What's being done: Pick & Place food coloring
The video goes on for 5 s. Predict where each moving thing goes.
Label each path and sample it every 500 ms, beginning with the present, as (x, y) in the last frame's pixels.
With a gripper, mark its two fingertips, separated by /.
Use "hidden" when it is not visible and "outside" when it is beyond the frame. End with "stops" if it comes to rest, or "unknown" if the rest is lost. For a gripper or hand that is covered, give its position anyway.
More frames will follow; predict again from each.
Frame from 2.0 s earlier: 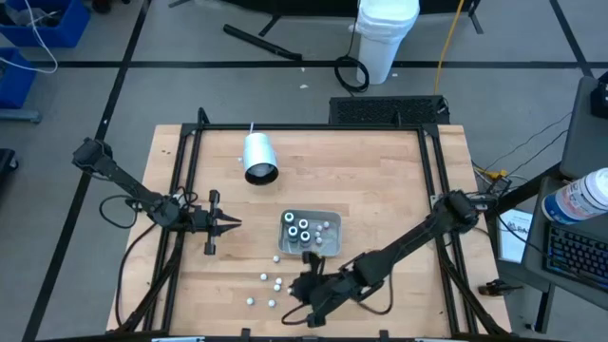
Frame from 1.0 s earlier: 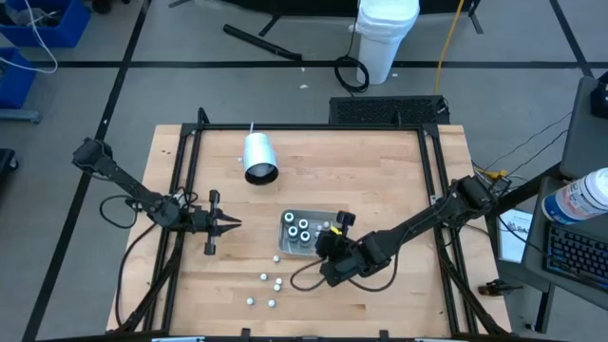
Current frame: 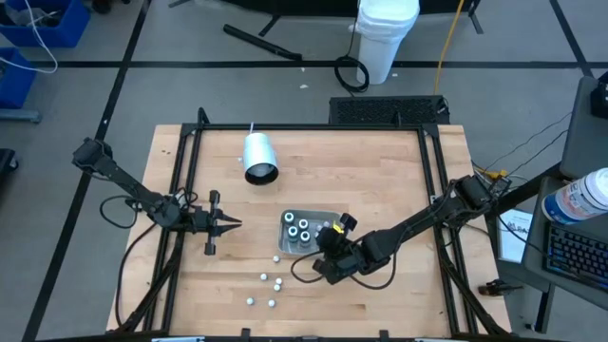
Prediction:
robot's right gripper: (317, 236)/(319, 234) (317, 237)/(318, 235) (319, 237)/(321, 236) (324, 233)/(326, 231) (320, 236)/(321, 234) (319, 245)/(321, 242) (318, 246)/(320, 244) (314, 247)/(318, 241) (324, 236)/(326, 229) (352, 204)/(352, 204) (347, 193)/(347, 193)

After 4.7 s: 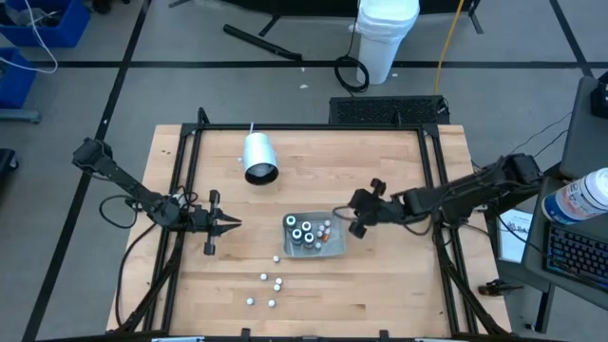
robot's right gripper: (348, 204)/(348, 204) (340, 195)/(340, 195) (332, 204)/(332, 204) (328, 213)/(328, 213) (333, 202)/(333, 202) (338, 235)/(338, 235) (336, 245)/(336, 245) (351, 227)/(351, 227) (362, 221)/(362, 221) (366, 218)/(366, 218) (375, 212)/(375, 212)

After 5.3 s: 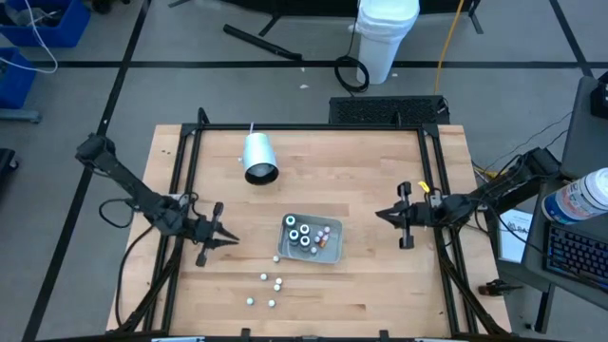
robot's left gripper: (241, 241)/(240, 244) (238, 274)/(237, 277) (254, 298)/(253, 302) (249, 300)/(245, 315) (254, 301)/(249, 316) (254, 299)/(249, 313) stops

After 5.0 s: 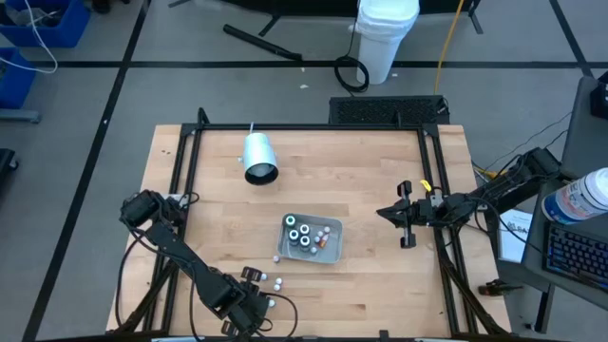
robot's left gripper: (256, 298)/(251, 310) (253, 295)/(249, 307) (255, 298)/(251, 309) (253, 295)/(250, 305) (252, 298)/(250, 303) (251, 300)/(248, 306) (257, 282)/(253, 287) (272, 236)/(269, 241) (302, 228)/(300, 233) (333, 229)/(330, 234) (338, 233)/(335, 237)

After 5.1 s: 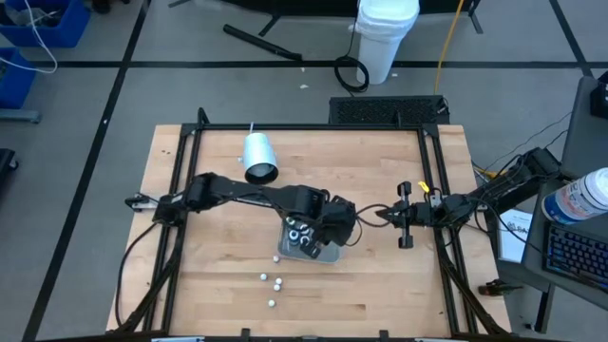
robot's left gripper: (337, 232)/(334, 236) (331, 233)/(328, 237) (333, 237)/(330, 241) (330, 239)/(328, 243) (331, 237)/(327, 243) (338, 233)/(334, 240) (291, 199)/(288, 207) (245, 198)/(245, 198) (247, 230)/(247, 230) stops

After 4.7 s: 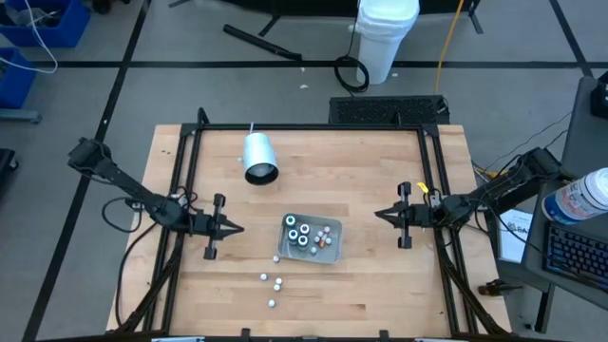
robot's right gripper: (375, 214)/(375, 214) (374, 209)/(374, 209) (373, 210)/(373, 210) (341, 227)/(341, 227) (307, 254)/(307, 254) (281, 269)/(281, 269) (271, 286)/(271, 284) (277, 297)/(272, 289) (274, 292)/(269, 284) (275, 290)/(270, 282) (280, 287)/(275, 278)

